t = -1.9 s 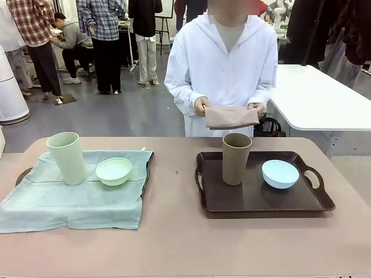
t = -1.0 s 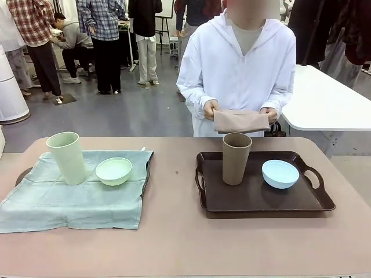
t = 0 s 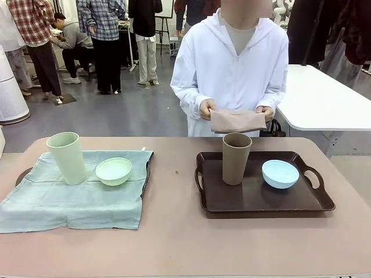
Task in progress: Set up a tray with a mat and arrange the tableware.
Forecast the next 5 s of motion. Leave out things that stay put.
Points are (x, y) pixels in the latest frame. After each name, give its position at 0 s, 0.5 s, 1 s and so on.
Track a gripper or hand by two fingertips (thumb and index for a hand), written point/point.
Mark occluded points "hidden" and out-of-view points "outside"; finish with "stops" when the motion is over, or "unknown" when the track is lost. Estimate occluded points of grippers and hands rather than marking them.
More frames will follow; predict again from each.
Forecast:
beige cloth mat: (238, 121) (234, 118) (225, 114) (220, 112) (222, 111) (225, 112) (226, 114) (226, 114) (228, 116) (230, 118) (242, 110)
hand on the left: (215, 110)/(212, 114) (213, 108)/(209, 111) (210, 98)/(206, 102) (212, 90)/(209, 94) (223, 89)/(219, 93) (229, 90)/(226, 93) (229, 92)/(226, 96) (226, 90)/(222, 96) (217, 92)/(214, 97) (208, 93)/(206, 97) (202, 99)/(200, 103)
hand on the right: (258, 112)/(263, 115) (253, 107)/(258, 111) (246, 111)/(249, 116) (240, 110)/(241, 116) (238, 99)/(236, 106) (235, 93)/(235, 99) (233, 93)/(236, 98) (236, 93)/(240, 98) (245, 96)/(248, 100) (253, 98)/(256, 103) (278, 96)/(284, 98)
robot's left gripper: outside outside outside (21, 69)/(10, 90) (98, 96)/(81, 96) (139, 127)/(123, 120) (138, 125)/(122, 118) (163, 128)/(151, 115) (200, 137)/(200, 119) (208, 149)/(207, 133) (208, 149)/(208, 134)
robot's right gripper: outside outside outside outside (359, 146)/(335, 133) (337, 162)/(314, 153) (334, 163)/(312, 154) (324, 160)/(302, 153) (314, 161)/(294, 158) (307, 161)/(287, 158) (307, 161)/(287, 158)

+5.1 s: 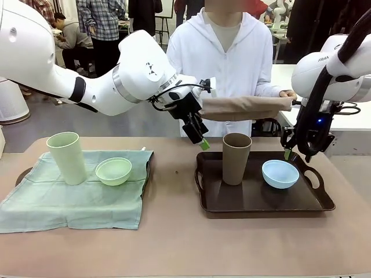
tall brown cup: (235, 159) (235, 159) (235, 159) (235, 159) (236, 159) (238, 158) (240, 158) (241, 157) (239, 155) (233, 144) (230, 130)
light blue bowl: (281, 174) (281, 174) (281, 174) (281, 174) (281, 174) (281, 174) (279, 174) (276, 174) (277, 176) (284, 170) (294, 157)
beige cloth mat: (245, 108) (227, 102) (219, 99) (226, 102) (231, 105) (235, 110) (237, 117) (235, 124) (236, 128) (233, 122) (235, 104)
hand on the left: (201, 100)/(199, 104) (196, 75)/(194, 80) (200, 62)/(199, 68) (218, 68)/(217, 73) (232, 73)/(230, 78) (237, 77)/(233, 82) (233, 83)/(231, 87) (224, 92)/(222, 96) (215, 103)/(211, 106) (201, 94)/(196, 98) (194, 69)/(190, 72)
hand on the right: (283, 96)/(290, 97) (281, 98)/(281, 102) (271, 93)/(268, 100) (249, 80)/(249, 86) (237, 73)/(239, 78) (239, 76)/(242, 80) (244, 81)/(247, 85) (251, 86)/(252, 90) (261, 92)/(260, 97) (264, 94)/(267, 97) (277, 66)/(278, 70)
robot's left gripper: (207, 149)/(207, 134) (211, 161)/(214, 144) (215, 166)/(217, 149) (226, 171)/(225, 155) (230, 174)/(229, 159) (235, 175)/(235, 161) (237, 175)/(236, 166) (237, 175)/(237, 166) (238, 172)/(237, 168) (227, 163)/(227, 152) (224, 141)/(223, 129)
robot's right gripper: (307, 162)/(287, 159) (304, 173)/(284, 170) (305, 180)/(285, 177) (303, 180)/(285, 177) (301, 179)/(282, 176) (301, 179)/(283, 176) (292, 179)/(291, 179) (294, 179)/(290, 179) (293, 180)/(292, 180) (302, 172)/(301, 171) (324, 147)/(323, 147)

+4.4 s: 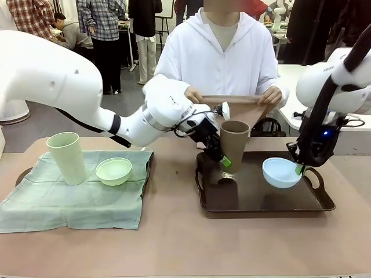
tall brown cup: (234, 147) (230, 133) (227, 119) (226, 113) stops
light blue bowl: (282, 173) (292, 160) (302, 147) (306, 142) stops
beige cloth mat: (233, 126) (234, 108) (236, 90) (242, 99) (251, 126) (259, 153) (263, 181) (265, 191) stops
hand on the left: (202, 99)/(198, 103) (196, 74)/(191, 77) (190, 48)/(185, 52) (190, 66)/(185, 70) (195, 113)/(191, 117) (198, 153)/(195, 159) (196, 167)/(191, 182) (192, 158)/(189, 166) (198, 144)/(191, 147) (192, 130)/(188, 135) outside
hand on the right: (261, 100)/(264, 103) (274, 71)/(276, 75) (287, 43)/(288, 48) (300, 62)/(300, 67) (312, 111)/(314, 116) (322, 154)/(325, 159) (323, 168)/(329, 173) (307, 158)/(311, 163) (277, 141)/(282, 145) (255, 127)/(258, 132) outside
robot's left gripper: (231, 167)/(230, 156) (223, 146)/(222, 134) (223, 136)/(221, 123) stops
robot's right gripper: (298, 176)/(297, 175) (321, 152)/(320, 152) (327, 143)/(326, 143) stops

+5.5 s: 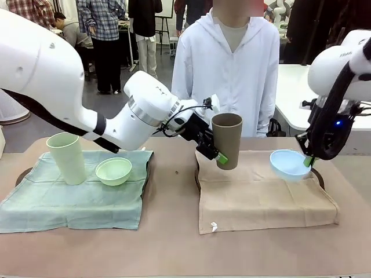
tall brown cup: (227, 141) (232, 146) (234, 154) (234, 160) stops
light blue bowl: (290, 164) (283, 168) (278, 174) stops
robot's left gripper: (226, 161)/(224, 149) (231, 166)/(230, 154) (231, 174)/(230, 161) (231, 180)/(231, 167) (229, 181)/(229, 166) (227, 180)/(226, 165) (208, 183)/(208, 169) (172, 152)/(161, 142) (140, 137)/(118, 127) stops
robot's right gripper: (309, 166)/(308, 166) (300, 170)/(299, 170) (295, 175)/(294, 175) (294, 175)/(294, 175) (308, 174)/(283, 172) (311, 174)/(287, 171) (334, 165)/(305, 162) (354, 154)/(323, 151) (358, 151)/(326, 149) stops

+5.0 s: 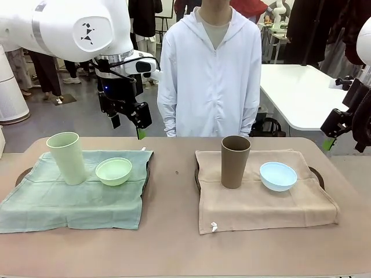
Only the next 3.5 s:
robot's left gripper: (141, 138)/(118, 128) (114, 138)/(92, 134) (49, 129)/(27, 136) (18, 114)/(8, 133) outside outside outside outside
robot's right gripper: (358, 151)/(326, 149) outside/(357, 155) outside outside outside outside outside outside

